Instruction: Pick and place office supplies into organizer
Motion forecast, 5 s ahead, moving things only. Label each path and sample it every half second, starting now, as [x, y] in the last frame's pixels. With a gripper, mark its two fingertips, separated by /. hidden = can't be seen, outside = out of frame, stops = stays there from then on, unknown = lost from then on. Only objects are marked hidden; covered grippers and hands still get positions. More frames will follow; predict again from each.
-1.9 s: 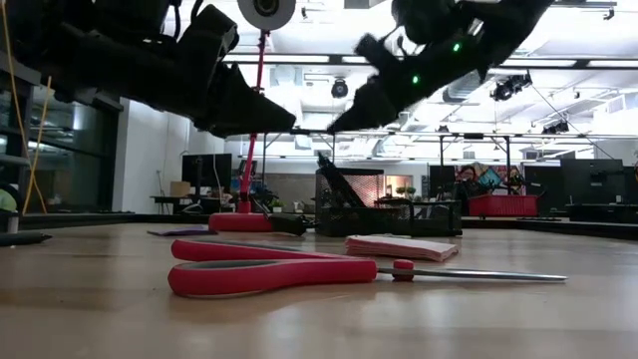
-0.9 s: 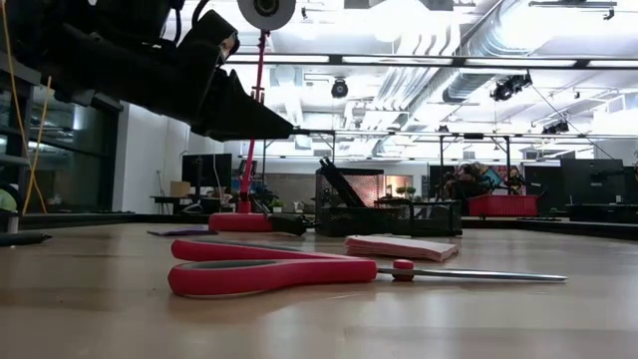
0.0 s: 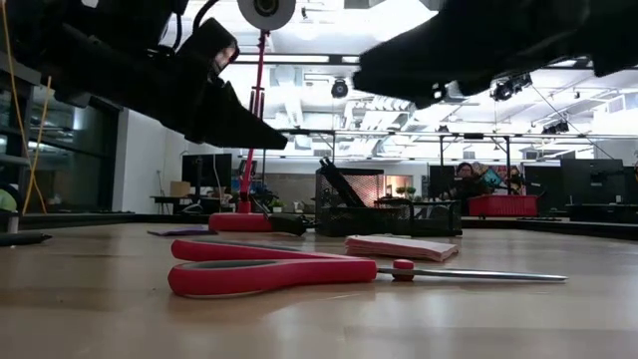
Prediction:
red-handled scissors: [334, 268] [334, 268] [334, 268] [334, 268] [334, 268] [334, 268] [336, 268] [331, 260] [319, 228] [324, 221] [346, 221]
robot's left gripper: [285, 146]/[285, 145] [277, 149]/[280, 151] [275, 144]/[277, 148] [275, 142]/[276, 144] [273, 145]/[274, 148] [273, 145]/[274, 148] [274, 145]/[274, 147] [274, 145]/[274, 148] [274, 146]/[274, 148] [275, 138]/[277, 136] [269, 21]/[263, 3]
robot's right gripper: [359, 67]/[349, 84] [284, 115]/[285, 127] [230, 181]/[241, 173] [240, 217]/[243, 212] [238, 217]/[242, 212] [239, 252]/[243, 241] [249, 275]/[254, 262] [248, 265]/[249, 264] [235, 203]/[235, 203] [243, 176]/[243, 176] [267, 152]/[267, 151]

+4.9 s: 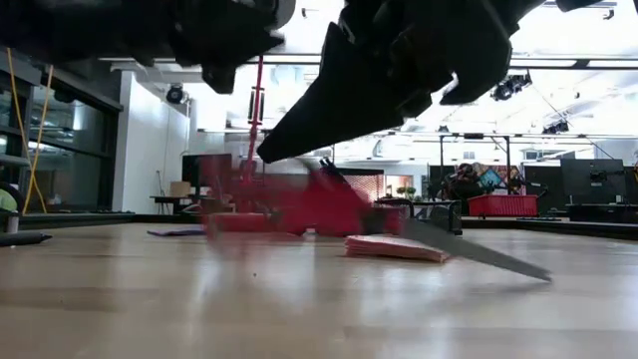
red-handled scissors: [344, 212] [354, 255] [354, 255] [346, 251] [336, 245] [326, 239] [334, 161] [339, 104] [327, 79] [315, 66] [302, 58]
robot's left gripper: [283, 39]/[277, 22] outside outside outside outside outside [191, 4]/outside [200, 13]/outside [235, 36]/[224, 14] [240, 52]/[233, 33] [239, 56]/[232, 39]
robot's right gripper: [265, 154]/[265, 154] [265, 167]/[266, 166] [270, 200]/[274, 196] [268, 226]/[273, 221] [282, 259]/[285, 253] [257, 230]/[258, 229] [265, 139]/[265, 139] [290, 73]/[290, 73] [280, 45]/[280, 45] [267, 32]/[267, 32] [251, 23]/[251, 23]

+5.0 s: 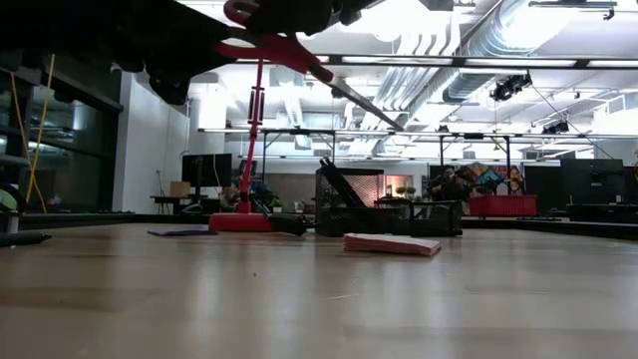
red-handled scissors: [302, 58] [293, 65] [301, 66] [321, 65] [329, 91] [334, 124] [337, 148] [339, 167] stops
robot's left gripper: [239, 56]/[232, 39] [237, 52]/[236, 48] [240, 46]/[239, 44] [278, 45]/[279, 44] [300, 84]/[301, 84] [306, 105]/[306, 104] [312, 111]/[315, 108] [323, 67]/[324, 54] [305, 47]/[302, 32] [238, 56]/[228, 42] [200, 52]/[175, 32]
robot's right gripper: [251, 23]/[251, 23] [252, 27]/[252, 27] [277, 6]/outside outside [415, 12]/[429, 5] [415, 27]/[429, 20] [406, 41]/[420, 35] [406, 53]/[420, 47] [417, 84]/[430, 79] [404, 120]/[415, 115] [364, 216]/[379, 208]

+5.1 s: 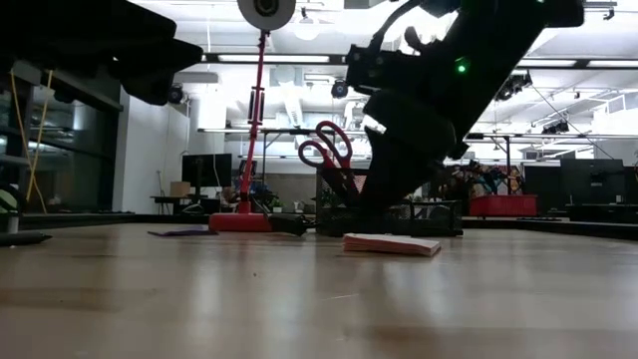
pink sticky note pad: [392, 244] [392, 244] [392, 244] [392, 244] [392, 244] [392, 244] [392, 244] [392, 244] [389, 234] [386, 222] [387, 214]
robot's left gripper: [200, 53]/[175, 33] [199, 53]/[175, 32] [198, 61]/[173, 43] [198, 59]/[173, 40] [198, 59]/[173, 40] [199, 61]/[175, 42] stops
robot's right gripper: [360, 219]/[376, 209] [398, 248]/[404, 223] [332, 123]/[322, 159] [401, 22]/[373, 97] [404, 50]/[396, 113] [399, 129]/[416, 167] [367, 168]/[393, 189] [382, 232]/[404, 231] [390, 264]/[408, 250] [383, 250]/[394, 243] [363, 175]/[374, 177]

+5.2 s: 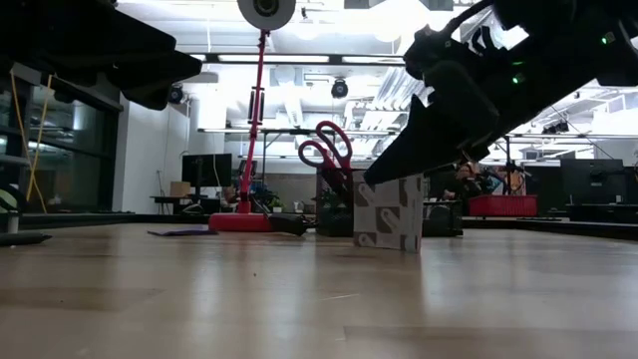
pink sticky note pad: [387, 211] [387, 211] [399, 198] [419, 163] [428, 159] [424, 181] [425, 203] [426, 217] [424, 227] stops
robot's left gripper: [199, 66]/[175, 48] [199, 65]/[175, 48] [199, 65]/[175, 48] [199, 71]/[175, 54] [199, 72]/[174, 56] [198, 69]/[173, 52] [198, 70]/[173, 53] [198, 71]/[173, 54] [198, 71]/[173, 55] [204, 76]/[184, 62] [173, 69]/[137, 46]
robot's right gripper: [366, 180]/[377, 183] [375, 190]/[382, 191] [395, 197]/[395, 197] [424, 150]/[424, 150] [425, 146]/[425, 146] [421, 175]/[421, 175] [420, 192]/[420, 192] [411, 204]/[420, 194] [395, 177]/[409, 163] [355, 136]/[371, 139] [266, 113]/[300, 131]

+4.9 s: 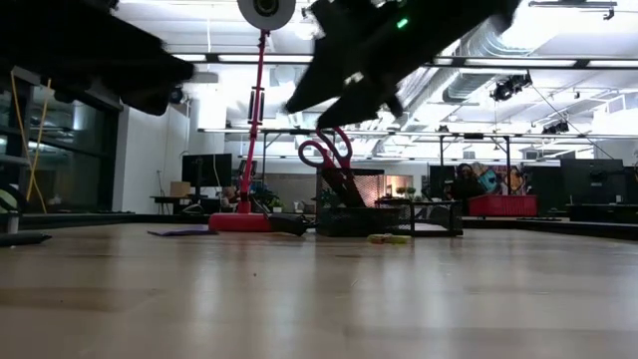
robot's left gripper: [192, 70]/[164, 51] outside [107, 19]/outside [142, 58]/[124, 45] [174, 121]/[152, 112] [206, 111]/[182, 104] [214, 110]/[193, 102] [217, 110]/[197, 102] [231, 118]/[224, 115] [219, 128]/[205, 120] [219, 140]/[207, 131]
robot's right gripper: [287, 110]/[315, 126] [244, 126]/[283, 149] [243, 128]/[285, 134] [242, 109]/[257, 144] [400, 31]/[343, 99] [455, 111]/[410, 164] outside/[468, 58] [532, 8]/[462, 67] [532, 10]/[467, 71] [527, 86]/[473, 135] [541, 132]/[487, 173]

